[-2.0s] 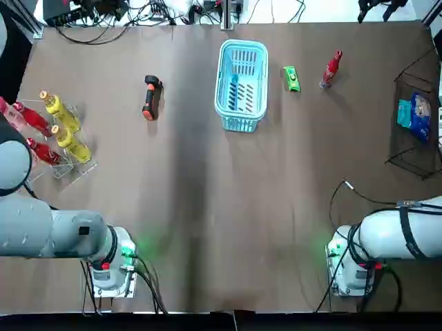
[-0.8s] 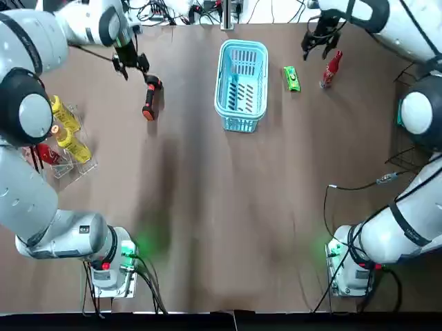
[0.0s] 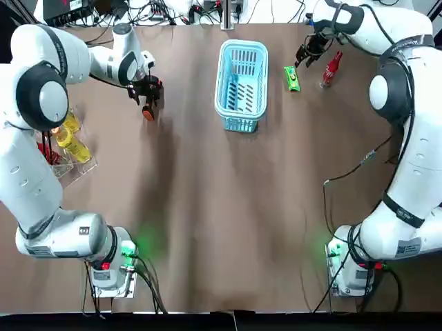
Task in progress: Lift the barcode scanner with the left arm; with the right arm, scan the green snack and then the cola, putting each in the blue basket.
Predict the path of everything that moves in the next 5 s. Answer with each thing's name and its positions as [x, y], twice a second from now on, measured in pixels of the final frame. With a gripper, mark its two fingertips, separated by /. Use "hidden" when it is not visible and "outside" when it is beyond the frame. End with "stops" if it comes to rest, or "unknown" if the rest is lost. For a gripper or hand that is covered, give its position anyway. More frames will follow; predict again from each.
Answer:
black and orange barcode scanner: [151, 97] [151, 97] [150, 97] [148, 93] [149, 76] [158, 53] [181, 42] [203, 47] [211, 43] [219, 39] [216, 39]
green snack pack: [292, 79] [292, 79] [293, 79] [293, 79] [296, 70] [296, 52] [272, 37] [244, 38] [241, 39] [237, 40] [241, 48]
left gripper: [139, 104]/[157, 101] [141, 103]/[156, 101] [144, 102]/[153, 101] [144, 98]/[150, 97] [145, 82]/[152, 80] [153, 58]/[161, 56] [175, 48]/[184, 44] [196, 53]/[205, 49] [204, 50]/[213, 45] [212, 46]/[221, 41] [210, 48]/[219, 43]
right gripper: [296, 67]/[307, 66] [294, 75]/[303, 73] [294, 77]/[299, 75] [294, 77]/[298, 75] [297, 68]/[301, 66] [297, 49]/[301, 47] [274, 35]/[278, 32] [246, 36]/[250, 34] [243, 38]/[247, 36] [240, 39]/[244, 37] [243, 46]/[248, 44]

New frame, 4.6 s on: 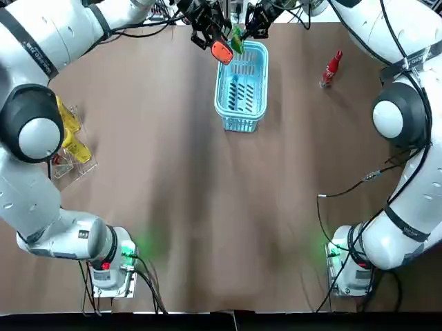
black and orange barcode scanner: [220, 38] [215, 40] [205, 43] [170, 62] [155, 85] [152, 98] stops
green snack pack: [237, 40] [242, 50] [245, 61] [244, 76] [252, 89] stops
left gripper: [213, 46]/[222, 41] [210, 48]/[218, 44] [201, 52]/[209, 48] [165, 68]/[173, 66] [151, 90]/[158, 89] [146, 100]/[155, 99] [142, 96]/[159, 97] [139, 86]/[157, 87] [139, 87]/[157, 87] [143, 95]/[158, 95] [148, 94]/[155, 93]
right gripper: [240, 39]/[244, 37] [244, 48]/[249, 46] [247, 58]/[252, 56] [241, 67]/[247, 67] [254, 60]/[260, 62] [288, 46]/[296, 49] [326, 36]/[341, 37] [332, 47]/[348, 48] [330, 57]/[343, 58] stops

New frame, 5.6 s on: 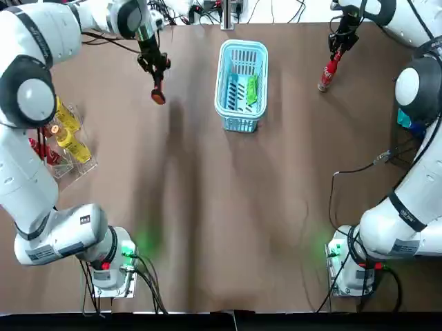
black and orange barcode scanner: [160, 79] [188, 62] [217, 52] [226, 58] [236, 64] [239, 67] [238, 68] [235, 67] [229, 66] [194, 66] [161, 73]
red cola bottle: [329, 72] [296, 65] [282, 54] [273, 52] [265, 50] [262, 49] [262, 50] [261, 51] [261, 53] [257, 64] [251, 77]
left gripper: [155, 77]/[162, 75] [183, 62]/[191, 59] [209, 50]/[218, 46] [218, 56]/[227, 52] [228, 62]/[236, 58] [231, 65]/[239, 61] [229, 66]/[238, 61] [228, 65]/[236, 61] [222, 64]/[230, 60] [188, 64]/[196, 62] [156, 71]/[164, 69]
right gripper: [332, 59]/[339, 60] [302, 46]/[309, 47] [289, 34]/[297, 36] [281, 32]/[289, 34] [273, 30]/[280, 32] [269, 29]/[277, 32] [269, 30]/[277, 32] [269, 31]/[277, 33] [269, 33]/[276, 35] [262, 44]/[270, 46] [253, 60]/[260, 61]

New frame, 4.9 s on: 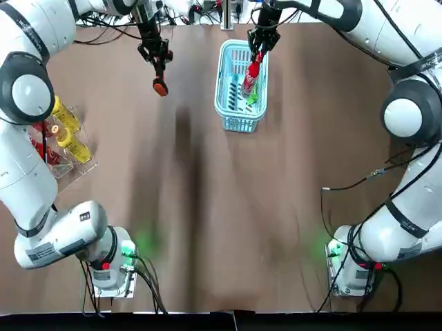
black and orange barcode scanner: [162, 71] [155, 84] [150, 96] stops
red cola bottle: [251, 76] [248, 83] [244, 90] [240, 95] stops
left gripper: [157, 69]/[164, 68] [151, 82]/[158, 81] [145, 93]/[154, 93] [140, 89]/[158, 89] [135, 73]/[155, 74] [120, 45]/[141, 47] [100, 23]/[124, 22] [94, 25]/[119, 25] stops
right gripper: [253, 59]/[261, 59] [248, 69]/[255, 70] [242, 79]/[249, 80] [238, 86]/[245, 87] [234, 88]/[245, 88] [232, 82]/[248, 82] [246, 61]/[262, 60] [285, 32]/[300, 30] [328, 16]/[344, 13] [342, 12]/[361, 8] [351, 8]/[372, 4]

